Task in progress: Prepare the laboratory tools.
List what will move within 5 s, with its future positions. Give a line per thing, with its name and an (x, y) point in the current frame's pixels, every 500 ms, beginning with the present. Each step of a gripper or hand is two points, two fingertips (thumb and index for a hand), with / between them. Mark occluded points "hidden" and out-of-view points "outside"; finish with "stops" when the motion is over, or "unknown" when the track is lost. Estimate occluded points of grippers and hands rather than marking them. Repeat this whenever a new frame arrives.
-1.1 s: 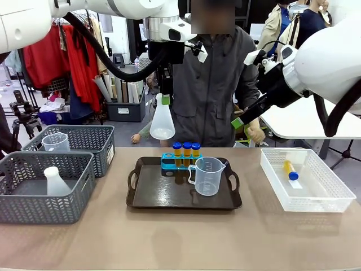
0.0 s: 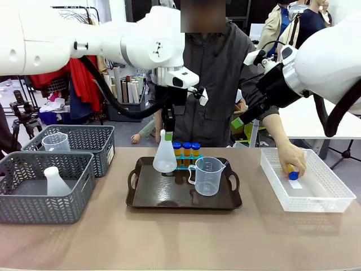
translucent white conical flask: (165, 154) (169, 162) (166, 169) (165, 173) (164, 176) stops
blue-capped test tube with yellow liquid: (290, 170) (293, 161) (257, 125) (227, 86) (197, 46) (195, 13) (191, 9) (188, 11) (182, 45) (168, 116) (167, 149)
left gripper: (169, 140)/(168, 136) (172, 149)/(170, 145) (168, 157)/(166, 153) (167, 161)/(166, 156) (166, 164)/(165, 160) (166, 165)/(165, 160) (166, 164)/(165, 160) (167, 165)/(166, 159) (166, 162)/(165, 154) (154, 146)/(155, 138) (139, 136)/(142, 129)
hand on the left: (160, 145)/(157, 150) (160, 143)/(157, 149) (157, 144)/(155, 150) (154, 144)/(152, 150) (151, 144)/(149, 150) (151, 143)/(149, 149) (151, 143)/(149, 149) (150, 143)/(149, 149) (150, 145)/(148, 151) stops
hand on the right: (286, 172)/(300, 176) (288, 165)/(300, 164) (258, 115)/(265, 117) (227, 73)/(229, 78) (197, 30)/(193, 39) (200, 1)/(195, 2) (197, 0)/(192, 0) (195, 0)/(189, 0) (182, 29)/(179, 35) (166, 103)/(163, 108) (167, 136)/(164, 142)

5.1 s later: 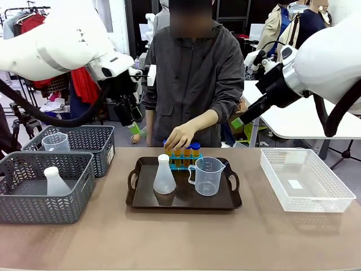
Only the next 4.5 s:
left gripper: (136, 134)/(139, 128) (128, 123)/(131, 117) (131, 117)/(134, 112) stops
hand on the left: (153, 146)/(151, 152) (160, 145)/(158, 151) (168, 145)/(166, 151) (167, 145)/(164, 151) (162, 145)/(160, 150) outside outside outside outside outside
hand on the right: (169, 141)/(165, 147) (196, 121)/(199, 126) (236, 143)/(240, 148) (235, 146)/(238, 151) (227, 139)/(230, 146) outside outside outside outside outside

